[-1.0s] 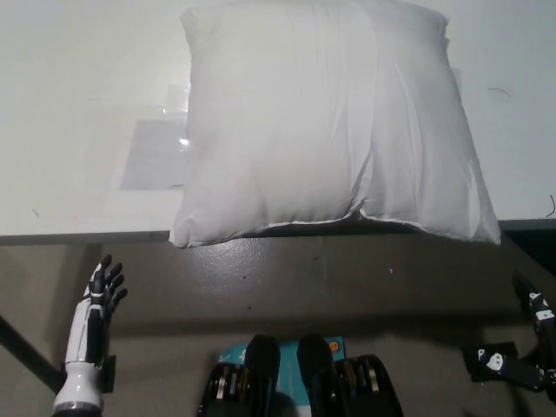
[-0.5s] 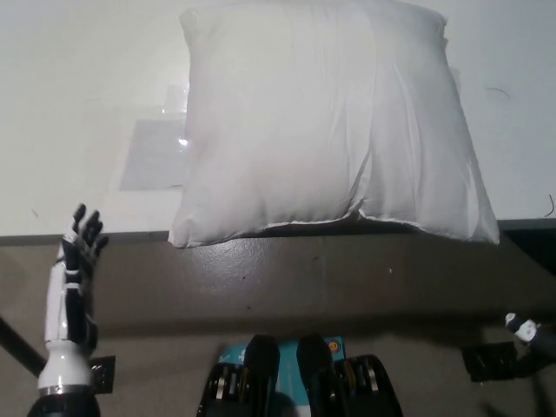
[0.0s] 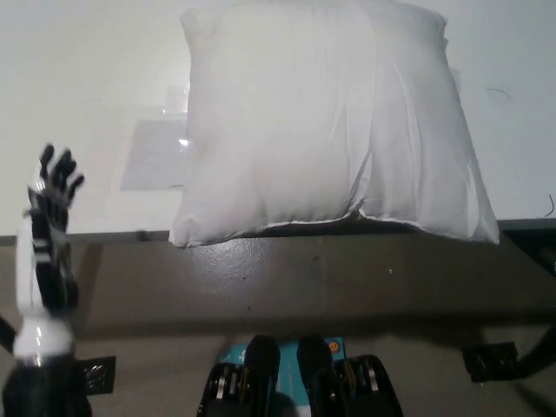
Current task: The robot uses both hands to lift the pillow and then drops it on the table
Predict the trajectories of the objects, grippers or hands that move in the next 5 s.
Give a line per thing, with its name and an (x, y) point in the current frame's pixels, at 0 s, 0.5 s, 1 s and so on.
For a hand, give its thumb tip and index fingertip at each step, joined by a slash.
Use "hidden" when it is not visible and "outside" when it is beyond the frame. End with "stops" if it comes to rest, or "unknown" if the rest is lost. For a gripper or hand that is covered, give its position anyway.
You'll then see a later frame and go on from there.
white pillow: (325, 120) (325, 120) (325, 120) (325, 117) (324, 115) (329, 110) (328, 105) (326, 82) (336, 28) (352, 0) (348, 17)
left robot hand: (32, 190)/(50, 146) (21, 64)/(36, 22) (84, 26)/(90, 8) (141, 48)/(139, 51) (176, 83)/(173, 93) (208, 85)/(203, 102) (224, 84)/(219, 105) (219, 61)/(216, 82) (208, 7)/(210, 26) (201, 0)/(209, 0) (209, 12)/(213, 16)
right robot hand: outside (541, 115)/(554, 42) (485, 95)/(529, 13) (440, 97)/(494, 31) (424, 102)/(470, 72) (430, 108)/(461, 88) (430, 120)/(447, 95) (427, 100)/(443, 70) (448, 40)/(466, 8) (487, 0)/(504, 0) (475, 20)/(493, 14)

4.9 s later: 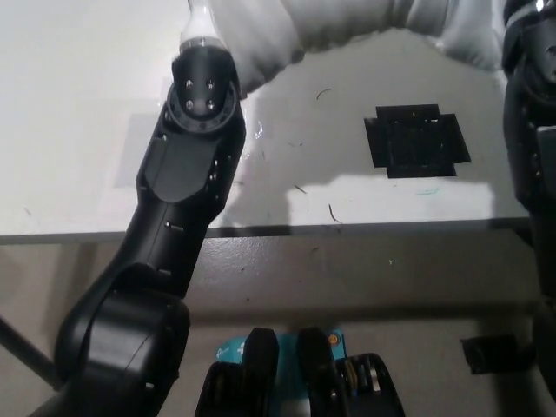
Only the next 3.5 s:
white pillow: (354, 0) (323, 85) (316, 106) (320, 119) (322, 124) (322, 128) stops
left robot hand: (207, 0)/(214, 0) (217, 59)/(212, 82) (215, 89)/(207, 108) (155, 115)/(155, 102) (111, 144)/(117, 115) (98, 248)/(107, 209) (108, 277)/(115, 237) (113, 279)/(117, 239)
right robot hand: (488, 0)/(506, 0) (423, 98)/(442, 72) (415, 118)/(434, 91) (451, 144)/(497, 90) (489, 172)/(545, 104) (493, 309)/(538, 222) (488, 363)/(525, 276) (484, 373)/(518, 286)

